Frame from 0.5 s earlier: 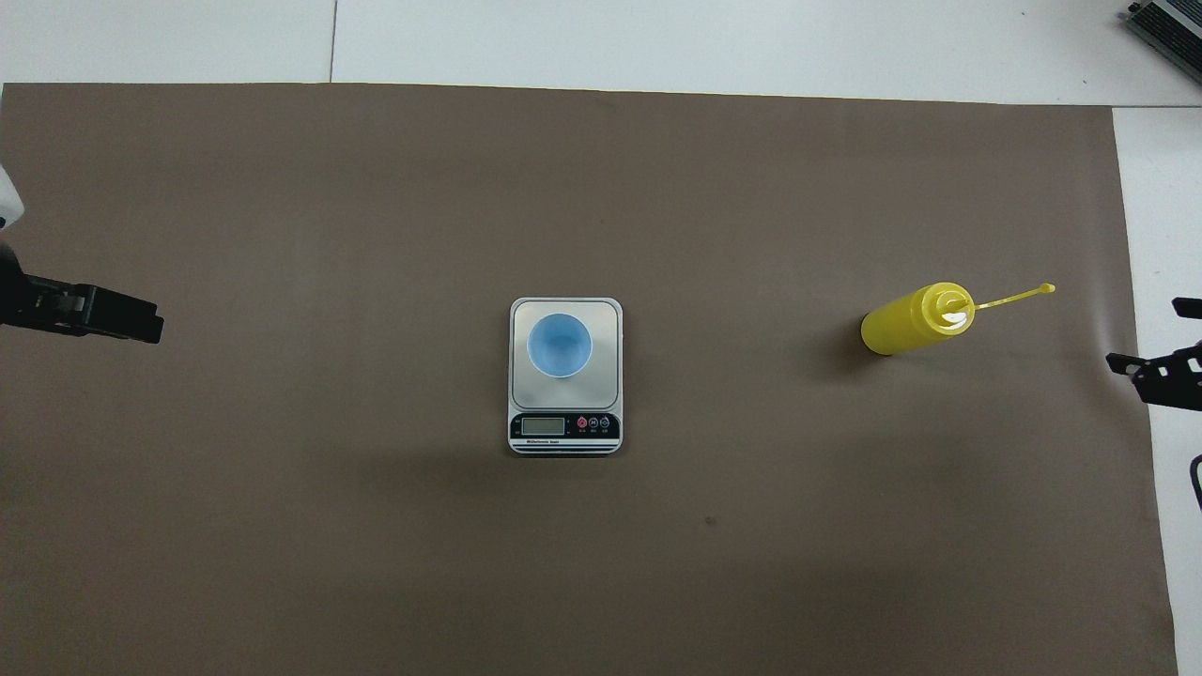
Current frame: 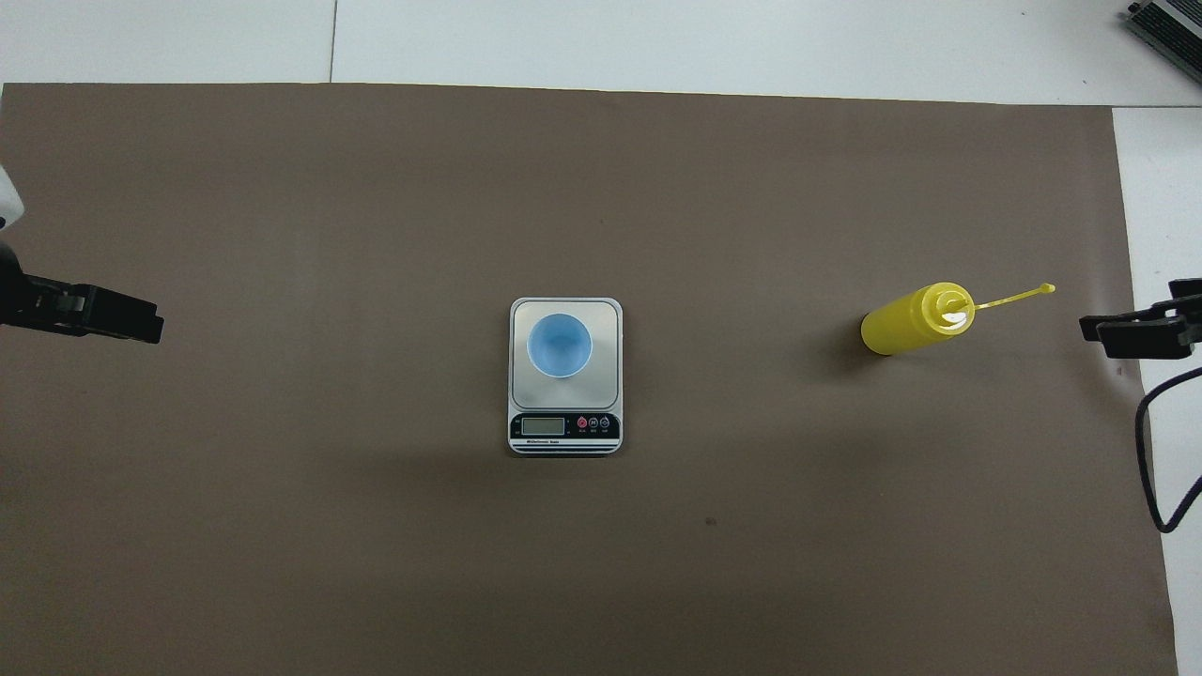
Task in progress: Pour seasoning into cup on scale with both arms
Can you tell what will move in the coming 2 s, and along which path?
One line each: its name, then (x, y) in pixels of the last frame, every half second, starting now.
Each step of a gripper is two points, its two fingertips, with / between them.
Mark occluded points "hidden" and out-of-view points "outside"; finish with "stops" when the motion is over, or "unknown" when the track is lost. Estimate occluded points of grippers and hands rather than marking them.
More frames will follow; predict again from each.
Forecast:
robot's right gripper: (1177, 290)/(1091, 324) outside/(1092, 295) outside/(1113, 278) (1193, 314)/(1079, 311) (1152, 324)/(1046, 321)

